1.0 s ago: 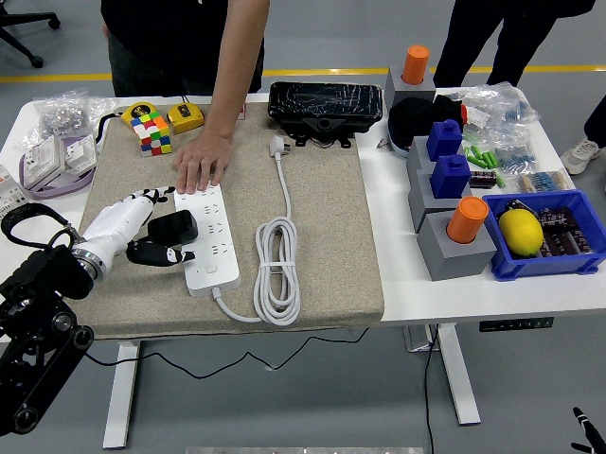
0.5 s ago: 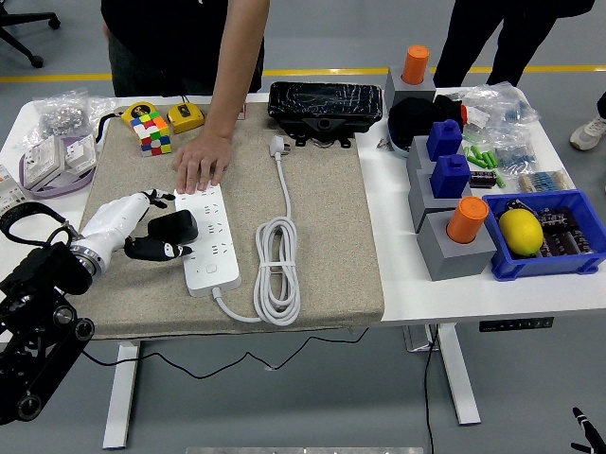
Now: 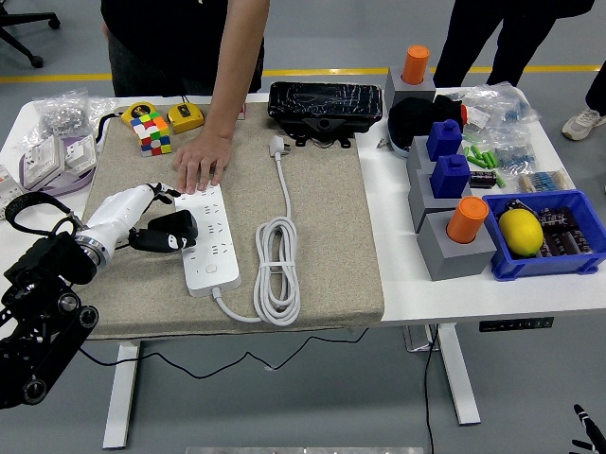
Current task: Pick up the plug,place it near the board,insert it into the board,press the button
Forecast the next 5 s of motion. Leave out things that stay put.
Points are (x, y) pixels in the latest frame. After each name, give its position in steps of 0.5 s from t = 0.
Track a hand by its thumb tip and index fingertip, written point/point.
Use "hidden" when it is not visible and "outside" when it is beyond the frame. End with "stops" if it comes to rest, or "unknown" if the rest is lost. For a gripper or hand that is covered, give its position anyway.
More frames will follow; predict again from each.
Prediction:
black power adapter plug: (172, 228) (172, 228) (172, 228) (173, 228) (174, 226) (176, 222) (168, 211) (134, 218) (122, 233) (126, 243) (127, 248)
left robot hand: (194, 242)/(181, 195) (193, 246)/(180, 204) (191, 245)/(179, 211) (187, 244)/(178, 213) (188, 242)/(179, 212) (191, 237)/(180, 208) (186, 223)/(171, 197) (153, 228)/(137, 204) (140, 242)/(124, 218) (144, 252)/(129, 226) (146, 250)/(130, 216)
human hand: (175, 168)/(180, 192) (175, 168)/(180, 192) (175, 168)/(180, 192) (175, 168)/(180, 192) (175, 169)/(180, 193) (174, 169)/(180, 195) (173, 171)/(180, 194) (175, 172)/(181, 192) (51, 90)/(63, 92) outside outside

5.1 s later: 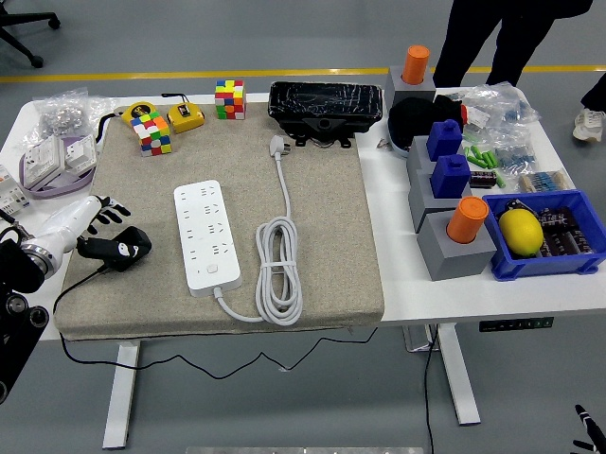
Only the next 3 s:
left robot hand: (146, 250)/(130, 214) (136, 164)/(113, 147) (70, 114)/(44, 90) (25, 137)/(9, 110) (3, 168)/(1, 139) (14, 142)/(1, 129) (16, 140)/(2, 126)
right robot hand: (577, 406)/(574, 443) (573, 408)/(570, 445) (562, 406)/(559, 442) (553, 411)/(549, 446) (548, 411)/(545, 447) stops

